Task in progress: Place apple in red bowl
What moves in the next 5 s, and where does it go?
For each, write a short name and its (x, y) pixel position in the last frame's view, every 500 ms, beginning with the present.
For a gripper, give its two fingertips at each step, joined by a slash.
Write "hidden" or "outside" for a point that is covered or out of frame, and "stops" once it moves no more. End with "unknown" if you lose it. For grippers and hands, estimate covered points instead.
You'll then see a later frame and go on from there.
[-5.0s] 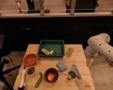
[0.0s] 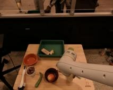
robot's right gripper: (70, 80)/(60, 69) (68, 81)/(57, 69) (64, 82)/(54, 70) (61, 82)/(51, 71) (59, 82)/(50, 71) (57, 81)/(47, 70) (56, 79)/(46, 69) (56, 80)/(47, 70) (55, 79)/(46, 69) (54, 77)/(45, 68) (54, 76)/(44, 67)

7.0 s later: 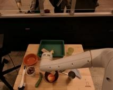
robot's right gripper: (53, 74)/(43, 66) (54, 75)/(44, 66) (53, 75)/(43, 66) (53, 76)/(44, 67) (53, 77)/(44, 67) (53, 77)/(46, 70) (53, 79)/(47, 71) (53, 80)/(46, 72) (52, 81)/(46, 73) (53, 82)/(46, 73) (54, 82)/(47, 73)

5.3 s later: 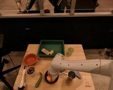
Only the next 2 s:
robot's right gripper: (53, 81)/(47, 74) (51, 78)/(50, 76) (51, 77)/(51, 77) (51, 77)/(51, 76) (51, 76)/(51, 75)

